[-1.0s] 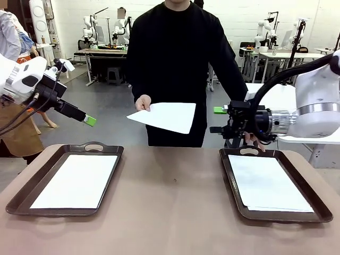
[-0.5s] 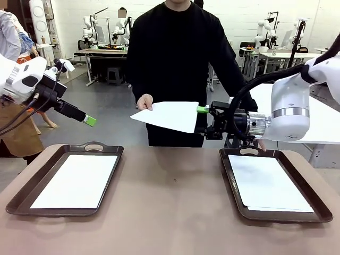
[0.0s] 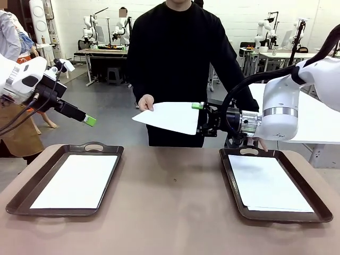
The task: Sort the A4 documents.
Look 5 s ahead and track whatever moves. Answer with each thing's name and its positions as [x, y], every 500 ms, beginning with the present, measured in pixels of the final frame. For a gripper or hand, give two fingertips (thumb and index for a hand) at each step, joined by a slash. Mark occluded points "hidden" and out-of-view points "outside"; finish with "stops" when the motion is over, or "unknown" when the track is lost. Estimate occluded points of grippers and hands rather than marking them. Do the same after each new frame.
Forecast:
white A4 paper sheet: [171, 116] [171, 118] [171, 118] [170, 117] [170, 120] [171, 122] [174, 125] [188, 134] [233, 147] [250, 157] [251, 164]
hand on the left: [152, 110]/[147, 113] [153, 112]/[148, 115] [153, 112]/[148, 115] [153, 114]/[148, 117] [151, 123]/[147, 126] [149, 133]/[146, 136] [148, 140]/[145, 142] [153, 143]/[149, 145] [150, 143]/[147, 145] stops
hand on the right: [250, 143]/[267, 151] [251, 143]/[268, 152] [252, 144]/[269, 153] [252, 144]/[269, 153] [252, 144]/[269, 153] [252, 145]/[269, 154] [252, 145]/[268, 154] [253, 143]/[269, 152] [257, 136]/[271, 146] [258, 133]/[273, 144] [258, 133]/[273, 144]
robot's right gripper: [190, 125]/[192, 107] [184, 124]/[185, 115] [183, 120]/[183, 119] [183, 119]/[183, 118] [183, 118]/[183, 118] [183, 118]/[183, 118] [183, 118]/[183, 118] [193, 126]/[193, 126] [249, 136]/[249, 136] [249, 144]/[249, 144] [261, 160]/[261, 160]

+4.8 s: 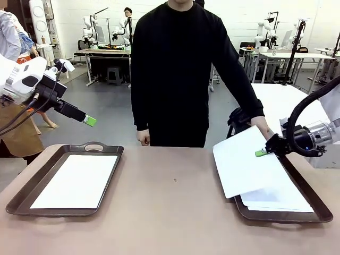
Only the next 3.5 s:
white A4 paper sheet: [248, 162] [256, 167] [261, 174] [265, 178] [266, 179] stops
hand on the right: [258, 133]/[273, 144] [258, 133]/[273, 144] [228, 139]/[237, 143] [209, 142]/[213, 143] [205, 143]/[210, 144] stops
robot's right gripper: [255, 154]/[255, 154] [263, 165]/[263, 164] [271, 168]/[265, 163] [285, 171]/[272, 163] [296, 166]/[278, 159] stops

